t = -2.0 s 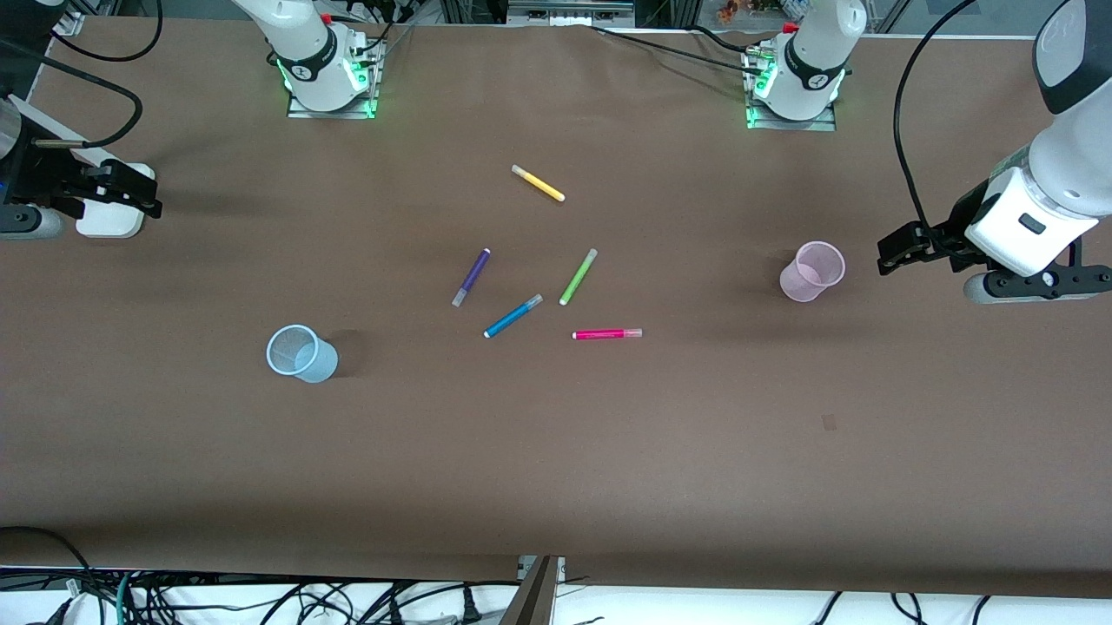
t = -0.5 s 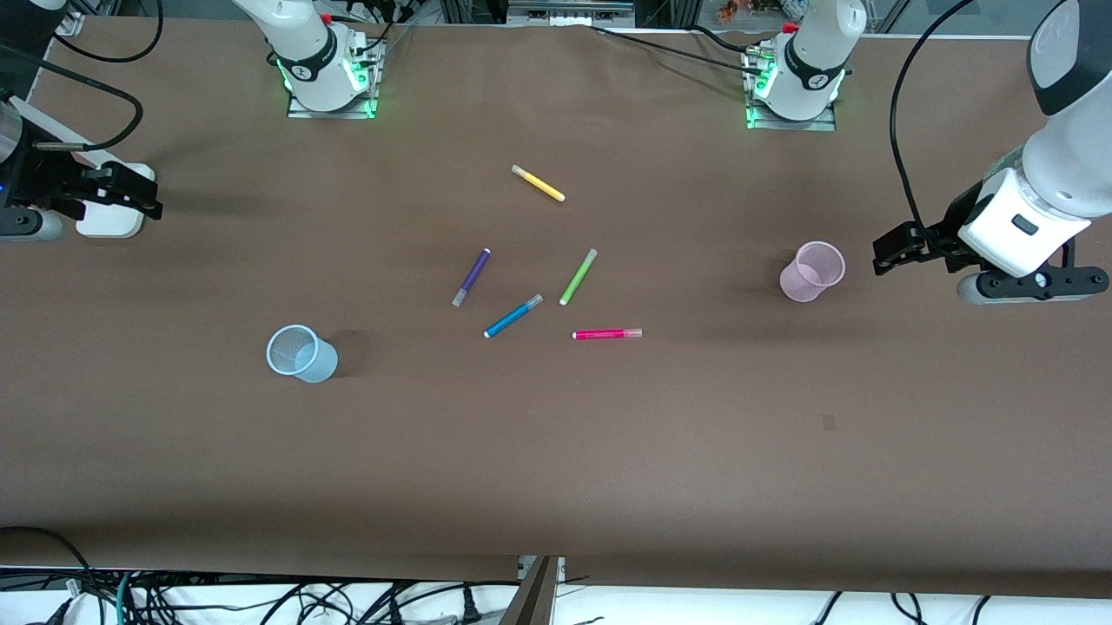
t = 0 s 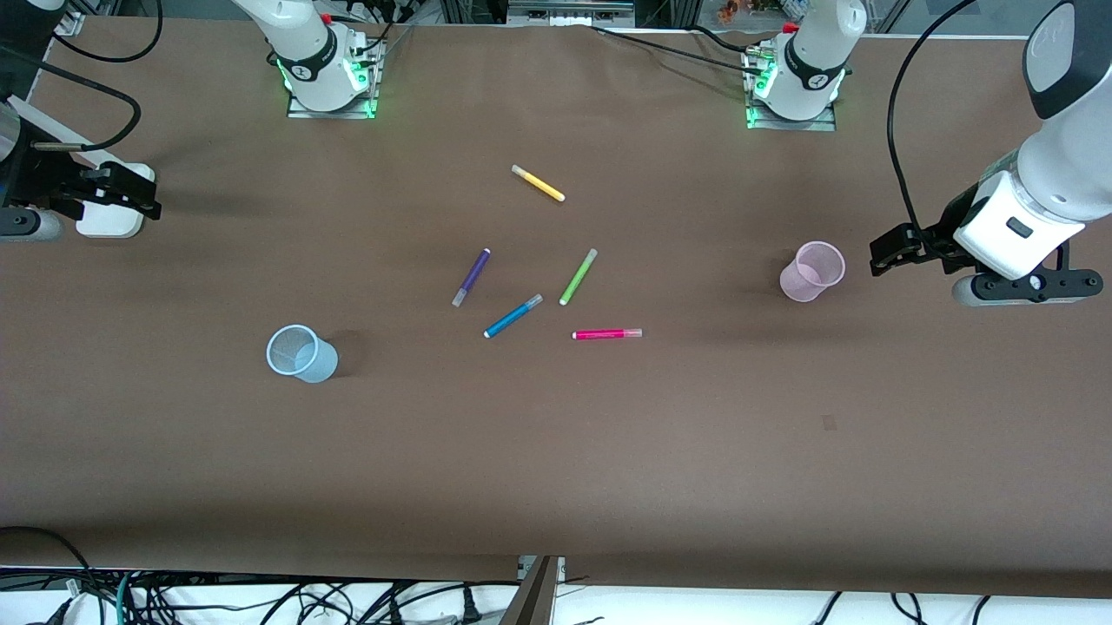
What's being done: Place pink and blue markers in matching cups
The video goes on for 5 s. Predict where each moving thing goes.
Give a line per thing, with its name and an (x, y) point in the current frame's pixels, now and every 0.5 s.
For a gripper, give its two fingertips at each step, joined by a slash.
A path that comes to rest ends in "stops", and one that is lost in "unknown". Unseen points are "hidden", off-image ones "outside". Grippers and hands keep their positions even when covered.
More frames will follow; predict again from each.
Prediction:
robot's left gripper: (875, 268)/(941, 266) (875, 268)/(941, 266) (875, 268)/(941, 266) (875, 268)/(941, 266) (875, 268)/(941, 266) (872, 268)/(937, 266) (829, 260)/(891, 247) (747, 253)/(797, 219) (652, 281)/(683, 237) (613, 313)/(629, 268) (598, 324)/(610, 282)
robot's right gripper: (84, 213)/(155, 213) (84, 213)/(154, 213) (84, 214)/(154, 213) (85, 215)/(155, 214) (86, 216)/(156, 215) (144, 252)/(206, 249) (266, 307)/(322, 295) (379, 310)/(430, 313) (451, 307)/(492, 329) (479, 302)/(513, 331) (486, 305)/(513, 333)

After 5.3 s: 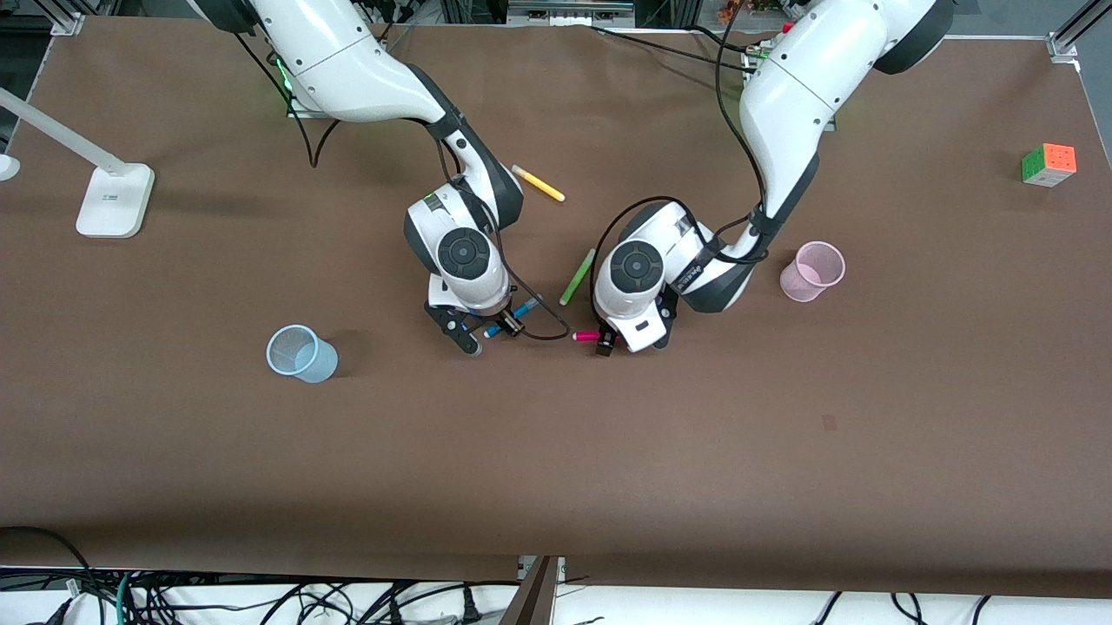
blue marker: (513, 316) (492, 325) (462, 331) (398, 336) hidden hidden (307, 357) (290, 358) (291, 344) (293, 341) (292, 352)
pink marker: (606, 333) (606, 335) (610, 336) (651, 309) (721, 287) (782, 283) (819, 277) (824, 258) (823, 250) (814, 259) (810, 267)
robot's left gripper: (602, 341)/(613, 299) (604, 350)/(613, 310) (609, 344)/(612, 333) (654, 322)/(658, 313) (730, 293)/(733, 282) (775, 291)/(777, 281) (811, 283)/(814, 274) (815, 258)/(819, 249) (811, 252)/(815, 243) (812, 252)/(816, 243) (811, 271)/(828, 234)
robot's right gripper: (488, 309)/(510, 331) (495, 325)/(500, 330) (454, 339)/(462, 343) (393, 346)/(402, 345) (324, 354)/(333, 349) (304, 358)/(311, 351) (314, 361)/(318, 352) (307, 364)/(308, 354) (311, 345)/(311, 335) stops

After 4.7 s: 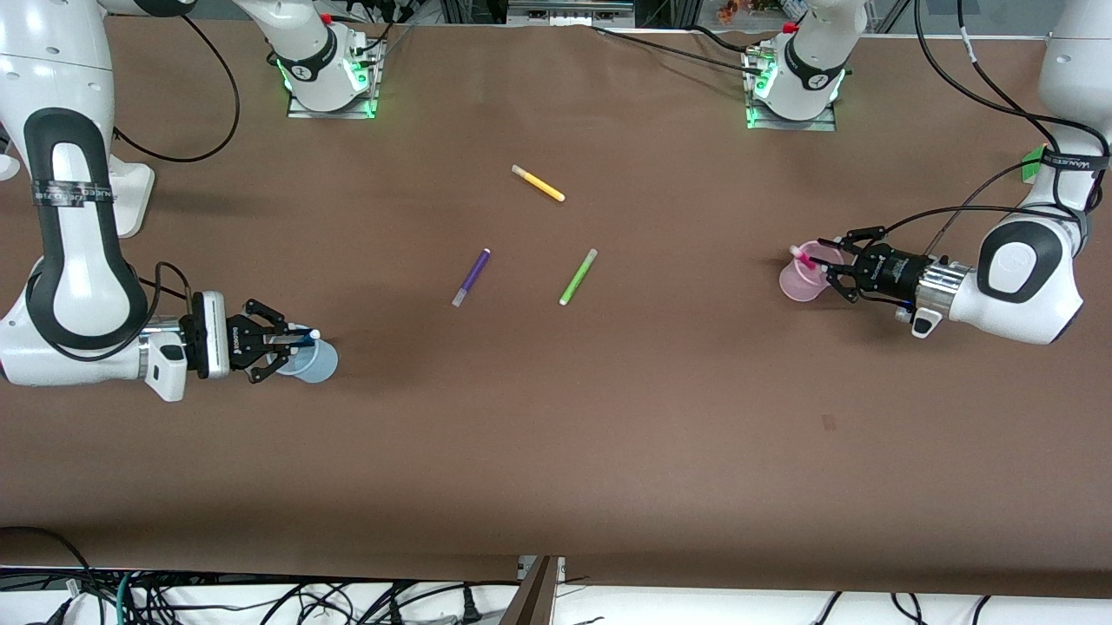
robot's left gripper: (811, 257)/(817, 242) (818, 274)/(839, 229) (869, 269)/(889, 213) (861, 293)/(885, 243) (848, 301)/(905, 284) (832, 290)/(894, 278) (828, 287)/(892, 281) (822, 286)/(890, 286) (852, 282)/(924, 284) (870, 262)/(943, 270) (885, 221)/(959, 227)
robot's right gripper: (311, 343)/(310, 333) (305, 355)/(305, 328) (273, 368)/(285, 321) (229, 358)/(258, 327) (192, 331)/(239, 314) (148, 263)/(210, 258) (117, 215)/(185, 211) (103, 199)/(172, 199) stops

